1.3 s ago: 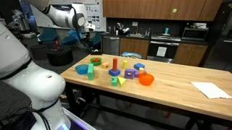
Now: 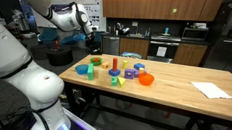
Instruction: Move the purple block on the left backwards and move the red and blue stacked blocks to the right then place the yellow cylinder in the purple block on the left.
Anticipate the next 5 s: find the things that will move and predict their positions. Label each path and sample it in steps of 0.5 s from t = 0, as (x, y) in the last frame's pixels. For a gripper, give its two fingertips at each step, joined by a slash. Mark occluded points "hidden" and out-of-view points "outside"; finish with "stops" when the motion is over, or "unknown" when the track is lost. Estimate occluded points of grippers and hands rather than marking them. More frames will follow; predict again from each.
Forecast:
gripper: (99, 53)/(93, 52) (107, 52)/(101, 52) (119, 56)/(112, 53) (124, 63)/(117, 59) (120, 66)/(115, 62) (117, 65)/(113, 62) (117, 62)/(114, 58) (119, 61)/(117, 56) (123, 68)/(123, 62) (125, 72)/(125, 66) (126, 72)/(127, 66)

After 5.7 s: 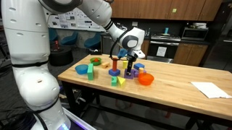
purple square block with hole: (129, 74) (130, 74) (129, 69) (127, 64) (123, 64) (117, 66) stops
gripper: (127, 75)/(128, 70) (128, 75)/(129, 72) (127, 68)/(128, 65) (126, 61)/(126, 58) (127, 72)/(127, 65) (131, 79)/(131, 70) (132, 72)/(131, 63) (133, 60)/(129, 53) (123, 51)/(116, 48) (115, 50)/(107, 49) (115, 51)/(106, 50)

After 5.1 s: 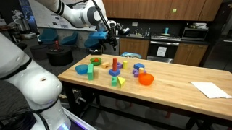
red cylinder: (115, 65) (115, 65) (115, 65) (115, 65) (115, 65) (115, 65) (115, 65) (115, 64) (115, 64) (119, 65) (123, 66)
blue square block: (115, 72) (115, 72) (115, 72) (115, 72) (115, 72) (115, 72) (115, 72) (115, 72) (115, 72) (119, 73) (123, 75)
gripper: (115, 51)/(106, 50) (113, 51)/(104, 51) (114, 52)/(105, 52) (116, 56)/(107, 55) (118, 58)/(109, 56) (118, 59)/(110, 57) (118, 60)/(110, 58) (116, 61)/(112, 60) (116, 60)/(113, 59) (121, 60)/(118, 59) (126, 62)/(122, 60)

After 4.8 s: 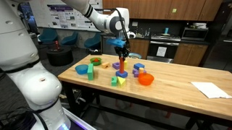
red cylinder: (122, 66) (126, 67) (129, 69) stops
blue square block: (121, 74) (125, 76) (128, 78) stops
gripper: (124, 61)/(120, 60) (128, 63)/(125, 61) (131, 65)/(128, 63) (133, 65)/(128, 62) (133, 58)/(124, 54) (123, 51)/(113, 49) (119, 52)/(110, 51) (122, 56)/(114, 55) (126, 58)/(117, 57) (127, 60)/(119, 58) (127, 60)/(119, 58)

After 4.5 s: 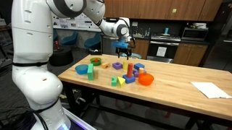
yellow cylinder: (125, 65) (125, 65) (125, 65) (125, 65) (125, 65) (125, 65) (125, 65) (125, 65) (125, 65) (125, 65) (129, 61)
gripper: (127, 60)/(119, 58) (127, 60)/(119, 58) (127, 60)/(119, 58) (128, 62)/(120, 60) (129, 63)/(122, 61) (130, 63)/(122, 61) (129, 64)/(122, 61) (129, 64)/(122, 62) (127, 65)/(124, 64) (127, 65)/(124, 64) (132, 62)/(128, 62)

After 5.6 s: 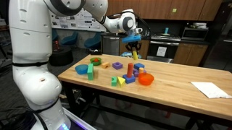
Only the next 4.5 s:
yellow cylinder: (135, 55) (134, 55) (127, 56) (121, 58) (117, 57) (115, 59) (115, 59) (115, 60) (117, 60) (118, 61)
gripper: (137, 55)/(133, 55) (136, 54)/(132, 54) (130, 55)/(125, 56) (124, 57)/(120, 58) (119, 56)/(115, 56) (116, 58)/(112, 58) (117, 60)/(113, 60) (116, 59)/(113, 59) (118, 59)/(115, 59) (119, 60)/(116, 60)

